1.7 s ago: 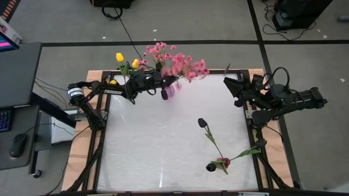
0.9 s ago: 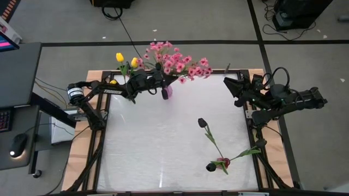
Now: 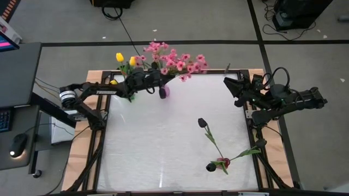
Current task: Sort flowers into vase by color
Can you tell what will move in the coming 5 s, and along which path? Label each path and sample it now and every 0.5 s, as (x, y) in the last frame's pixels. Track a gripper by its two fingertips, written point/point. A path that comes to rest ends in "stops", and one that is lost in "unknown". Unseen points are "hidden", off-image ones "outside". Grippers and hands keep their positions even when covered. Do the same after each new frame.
large pink flower bunch: (181, 66) (179, 65) (178, 65) (177, 66) (177, 66) (177, 66) (176, 66) (173, 67) (172, 68) (170, 69) (162, 71)
pink glass vase: (164, 90) (162, 91) (160, 92) (159, 92) (159, 93) stops
robot's left gripper: (176, 76)/(176, 76) (173, 76)/(173, 77) (172, 77)/(172, 77) (172, 77)/(172, 78) (171, 78)/(171, 79) (171, 78)/(171, 78) (169, 78)/(169, 78) (169, 77)/(169, 78) (165, 78)/(165, 78) (165, 78)/(165, 78) (154, 82)/(154, 82)

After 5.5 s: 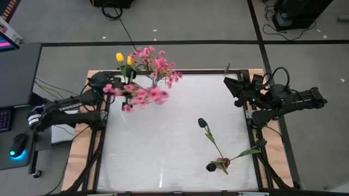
large pink flower bunch: (136, 93) (127, 96) (120, 54) (135, 51) (135, 62) (135, 67) (136, 65) (136, 64) (136, 63) (136, 62) (140, 61)
robot's left gripper: (148, 91)/(148, 91) (145, 93)/(145, 93) (137, 79)/(137, 79) (142, 81)/(142, 81) (139, 83)/(139, 83) (142, 89)/(142, 89) (142, 89)/(142, 89) (142, 89)/(142, 89) (142, 89)/(142, 89) (142, 89)/(142, 89) (142, 85)/(142, 86)
robot's right gripper: (224, 81)/(224, 78) (224, 81)/(224, 78) (224, 81)/(224, 78) (224, 81)/(224, 78) (224, 81)/(224, 78) (224, 81)/(224, 78) (225, 78)/(226, 76) (232, 67)/(232, 66) (192, 79)/(191, 75) (160, 79)/(161, 75) (147, 80)/(147, 75)

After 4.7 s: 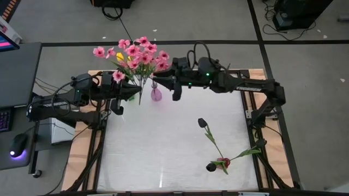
large pink flower bunch: (136, 62) (142, 60) (140, 58) (140, 59) (141, 59) (146, 59) (148, 60) (149, 59) (150, 59) (150, 57) (150, 55)
robot's left gripper: (142, 88)/(142, 88) (145, 86)/(145, 87) (146, 85)/(146, 85) (146, 84)/(146, 84) (148, 84)/(148, 84) (150, 84)/(150, 84) (152, 84)/(152, 84) (155, 84)/(155, 84) stops
robot's right gripper: (154, 79)/(154, 74) (146, 78)/(147, 74) (149, 81)/(150, 76) (155, 81)/(154, 76) (153, 80)/(152, 75) (152, 79)/(152, 73) (152, 81)/(152, 76) (152, 81)/(152, 76) (152, 82)/(152, 76) (152, 80)/(152, 79) (152, 80)/(152, 80)

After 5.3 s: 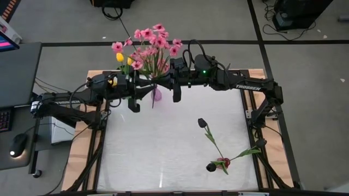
large pink flower bunch: (151, 55) (151, 54) (151, 51) (152, 51) (152, 49) (149, 63) (147, 76) (144, 82) (142, 84) (138, 89) (133, 98)
robot's left gripper: (155, 82)/(155, 86) (152, 81)/(152, 88) (148, 83)/(149, 90) (148, 82)/(149, 90) (148, 83)/(149, 90) (152, 83)/(153, 90) (151, 82)/(152, 89) (151, 82)/(152, 89) (143, 89)/(142, 96) (144, 97)/(144, 103) (145, 97)/(145, 104)
robot's right gripper: (152, 81)/(152, 80) (153, 78)/(153, 78) (154, 76)/(154, 76) (154, 76)/(154, 76) (154, 74)/(154, 74) (153, 80)/(153, 79) (152, 82)/(152, 82) (148, 87)/(149, 87) (146, 89)/(146, 88) (142, 97)/(142, 96) (142, 95)/(142, 95)

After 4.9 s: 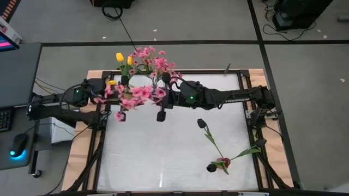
large pink flower bunch: (133, 98) (133, 97) (133, 98) (133, 98) (131, 99) (129, 102) (129, 103) (129, 103) (129, 107) stops

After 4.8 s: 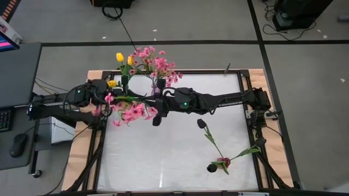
large pink flower bunch: (129, 108) (129, 110) (129, 110) (129, 110) (129, 110) (129, 111) (131, 114) (132, 113) (129, 114) (127, 115) (128, 112)
robot's right gripper: (138, 100)/(138, 99) (138, 101)/(138, 100) (138, 103)/(139, 98) (139, 102)/(141, 93) (146, 102)/(149, 92) (157, 105)/(159, 94) (158, 109)/(160, 97) (157, 113)/(158, 101) stops

